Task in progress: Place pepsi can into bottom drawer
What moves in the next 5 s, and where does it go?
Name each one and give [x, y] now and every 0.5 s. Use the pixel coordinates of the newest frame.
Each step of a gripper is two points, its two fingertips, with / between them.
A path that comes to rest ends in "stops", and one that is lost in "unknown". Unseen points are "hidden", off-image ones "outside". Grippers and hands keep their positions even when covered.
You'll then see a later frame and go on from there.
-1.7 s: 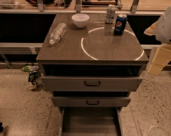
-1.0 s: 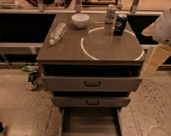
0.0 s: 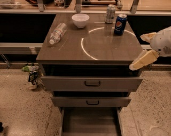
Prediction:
robot gripper with yellow fingers: [131, 68]/[141, 37] [130, 64]/[147, 38] [129, 60]/[150, 36] [127, 55]/[149, 35] [122, 52]/[146, 34] [119, 46]/[142, 32] [117, 40]/[139, 27] [116, 35]/[138, 24] [113, 32]/[135, 22] [111, 29]/[130, 19] [110, 26]/[123, 19]

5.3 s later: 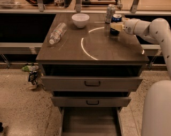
blue pepsi can: [116, 25] [117, 25] [120, 26] [120, 28] [121, 29] [123, 31] [121, 39] [117, 47] [116, 47] [108, 59] [99, 77]
robot gripper with yellow fingers: [111, 25]/[119, 20] [113, 26]/[120, 20] [115, 27]/[123, 21] [115, 29]/[123, 23] [116, 31]/[123, 24] [118, 33]/[124, 26] [115, 41]/[123, 33] [112, 49]/[119, 41] [111, 49]/[118, 41] [103, 63]/[110, 53] [94, 83]/[101, 70]

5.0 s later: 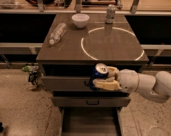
blue pepsi can: [99, 77] [97, 85] [96, 90] [94, 101] [93, 106] [91, 112] [89, 124] [89, 129] [91, 133] [91, 131] [91, 127]
robot gripper with yellow fingers: [94, 83]/[101, 70] [92, 91]/[99, 76] [92, 97]/[97, 81] [90, 108]/[92, 92] [89, 114]/[89, 98] [88, 120]/[88, 105] [87, 131]/[87, 117] [87, 135]/[87, 122] [89, 135]/[89, 126] [89, 135]/[89, 124] [89, 134]/[89, 122]

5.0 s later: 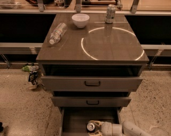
blue pepsi can: [91, 127] [93, 125] [92, 123] [91, 122] [90, 122] [89, 122] [88, 122] [88, 122] [89, 123] [89, 123] [90, 124]
robot gripper with yellow fingers: [89, 134]/[89, 122] [90, 131]/[92, 119] [90, 129]/[91, 117] [88, 128]/[90, 117] [87, 127]/[89, 117] [86, 127]/[89, 117] [85, 127]/[88, 117] [85, 127]/[89, 117] [87, 129]/[91, 116] [90, 132]/[95, 116] [96, 133]/[100, 119]

